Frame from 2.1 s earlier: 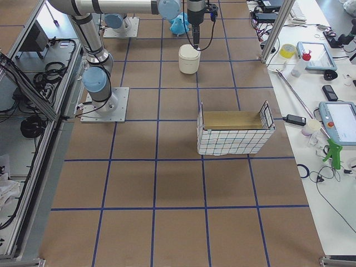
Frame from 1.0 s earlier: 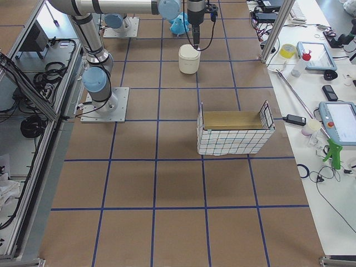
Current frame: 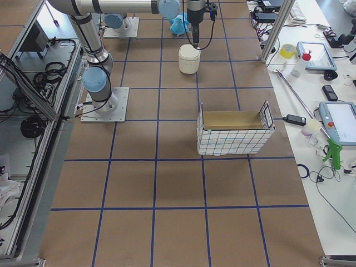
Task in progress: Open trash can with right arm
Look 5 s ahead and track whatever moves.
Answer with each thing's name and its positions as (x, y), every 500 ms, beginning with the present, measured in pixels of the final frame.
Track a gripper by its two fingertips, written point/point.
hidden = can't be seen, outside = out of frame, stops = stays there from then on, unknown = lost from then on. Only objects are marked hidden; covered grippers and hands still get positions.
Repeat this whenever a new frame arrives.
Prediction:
black robot gripper: (195, 47)/(196, 47) (190, 38)/(191, 38) (190, 39)/(191, 39) (191, 44)/(192, 44) (191, 49)/(192, 49) (189, 52)/(190, 52) (188, 52)/(189, 52) (188, 47)/(189, 47) (188, 42)/(189, 42) (193, 44)/(192, 42) (198, 46)/(195, 42)

